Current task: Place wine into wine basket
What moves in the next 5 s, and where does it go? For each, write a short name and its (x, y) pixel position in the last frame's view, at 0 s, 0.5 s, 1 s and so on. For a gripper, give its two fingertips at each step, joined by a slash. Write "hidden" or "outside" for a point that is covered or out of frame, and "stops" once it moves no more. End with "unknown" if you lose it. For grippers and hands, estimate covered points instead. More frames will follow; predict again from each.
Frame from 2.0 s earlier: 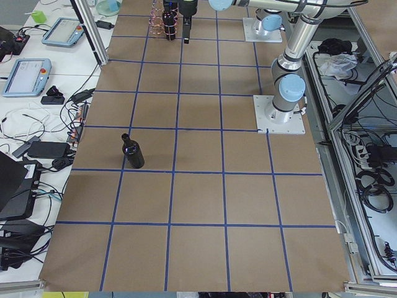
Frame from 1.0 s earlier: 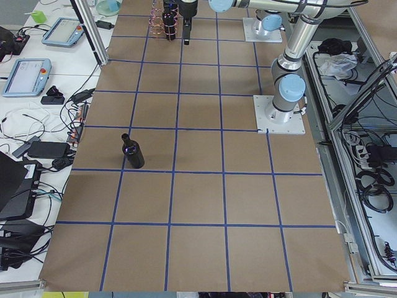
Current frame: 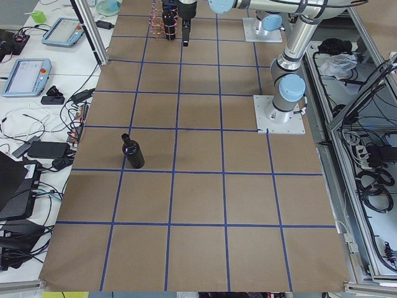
dark wine bottle: (133, 153) (133, 153) (133, 153) (133, 153) (133, 153) (133, 153) (133, 153) (133, 153) (133, 149) (133, 144) (136, 125)
robot's left gripper: (186, 46)/(186, 33) (180, 55)/(183, 42) (168, 89)/(171, 73) (145, 119)/(150, 102) (134, 141)/(138, 123) (127, 145)/(131, 127) (124, 149)/(127, 131) (124, 149)/(127, 136) (126, 146)/(127, 140) (126, 141)/(128, 134) (130, 111)/(131, 105)

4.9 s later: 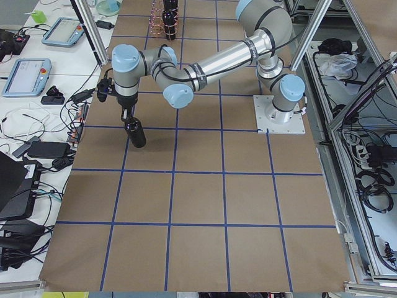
dark wine bottle: (135, 131) (147, 102) (160, 90) (172, 79) (181, 73) (183, 76) stops
robot's left gripper: (129, 115)/(130, 109) (143, 83)/(143, 77) (164, 59)/(163, 55) (176, 58)/(175, 54) (180, 63)/(178, 59) (180, 64)/(178, 60) (183, 63)/(180, 54) (177, 47)/(175, 34) (173, 53)/(172, 40) (175, 70)/(176, 56) (176, 77)/(177, 63)
robot's right gripper: outside outside outside outside outside outside outside outside outside (175, 7)/outside (175, 35)/(180, 27)

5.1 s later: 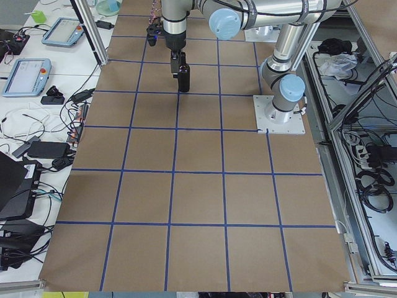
robot's left gripper: (176, 77)/(178, 63) (177, 77)/(178, 63) (178, 78)/(179, 63) (179, 81)/(180, 66) (181, 83)/(181, 69) (184, 86)/(183, 72) (184, 87)/(183, 73) (185, 87)/(183, 74) (185, 87)/(184, 74) (186, 84)/(184, 70) (183, 67)/(181, 53)
robot's right gripper: (175, 39)/(181, 30) (181, 55)/(186, 46) (183, 59)/(185, 50) (182, 59)/(183, 54) (182, 58)/(183, 55) (182, 53)/(183, 49) (182, 27)/(183, 24) outside outside outside outside

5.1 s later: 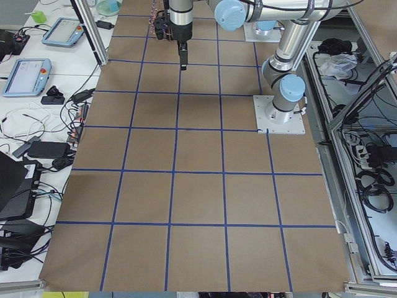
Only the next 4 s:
robot's left gripper: (183, 63)/(181, 50) (185, 47)/(183, 34) (186, 42)/(184, 29) (186, 41)/(186, 28) (188, 42)/(189, 28) stops

